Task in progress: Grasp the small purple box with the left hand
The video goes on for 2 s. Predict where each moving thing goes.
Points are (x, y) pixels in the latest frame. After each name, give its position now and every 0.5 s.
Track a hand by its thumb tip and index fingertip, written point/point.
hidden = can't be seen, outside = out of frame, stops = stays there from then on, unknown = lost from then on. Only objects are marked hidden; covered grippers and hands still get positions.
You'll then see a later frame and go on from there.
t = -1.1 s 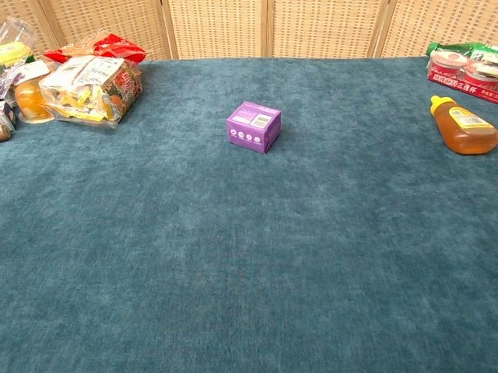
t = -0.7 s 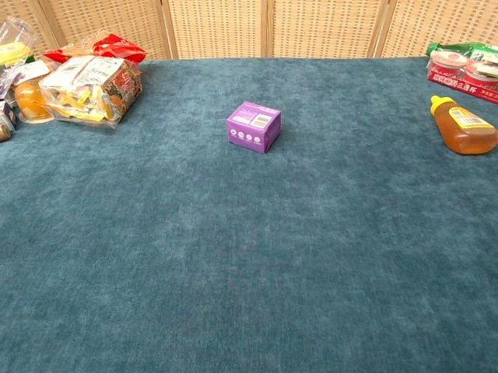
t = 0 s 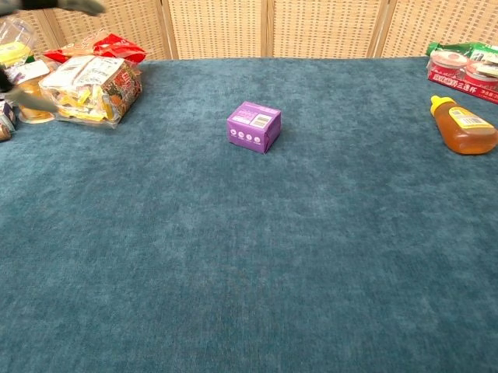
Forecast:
small purple box: (254, 127) (254, 127) (254, 127) (250, 119) (234, 79)
left robot hand: (56, 109)/(103, 10) (159, 118)/(208, 44) (231, 136)/(275, 78) (251, 140)/(282, 96) (236, 99)/(262, 56)

